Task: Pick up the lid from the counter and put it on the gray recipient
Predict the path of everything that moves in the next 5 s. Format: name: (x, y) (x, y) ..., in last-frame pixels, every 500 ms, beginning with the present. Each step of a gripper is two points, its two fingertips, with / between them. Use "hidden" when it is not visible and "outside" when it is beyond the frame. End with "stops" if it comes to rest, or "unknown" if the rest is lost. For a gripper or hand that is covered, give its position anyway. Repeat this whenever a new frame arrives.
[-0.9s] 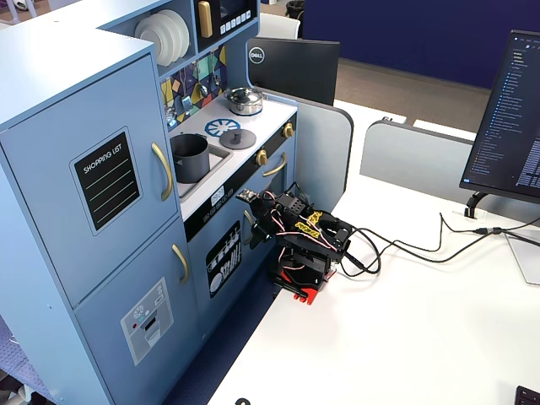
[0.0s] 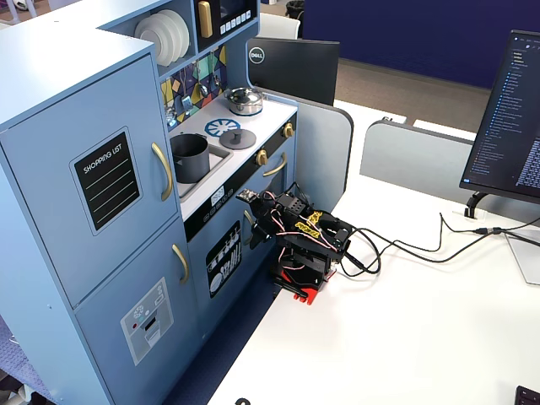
gray round lid: (237, 139) (237, 139) (237, 139) (237, 139) (237, 139) (237, 139) (237, 139) (237, 139) (224, 116) (196, 125) (189, 140)
black robot gripper: (251, 248)/(251, 245) (252, 244)/(251, 241) (250, 211)/(252, 208) (235, 141)/(243, 137) (224, 129)/(249, 123) (224, 131)/(247, 125) (225, 132)/(242, 128) (227, 133)/(235, 131) (216, 109)/(223, 106) (186, 120)/(190, 115) (177, 138)/(181, 133)

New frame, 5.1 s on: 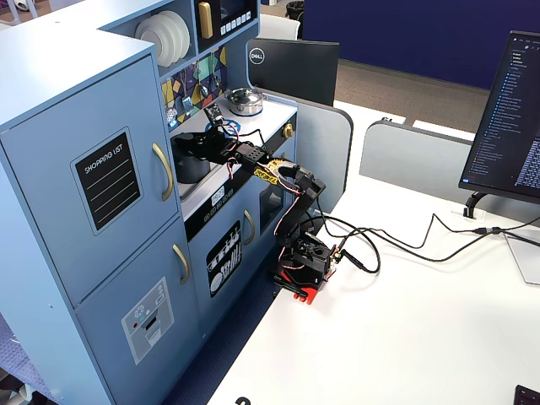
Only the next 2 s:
black robot gripper: (176, 142)/(181, 137) (176, 142)/(181, 136) (185, 151)/(198, 137) (223, 178)/(235, 166) (244, 227)/(247, 222)

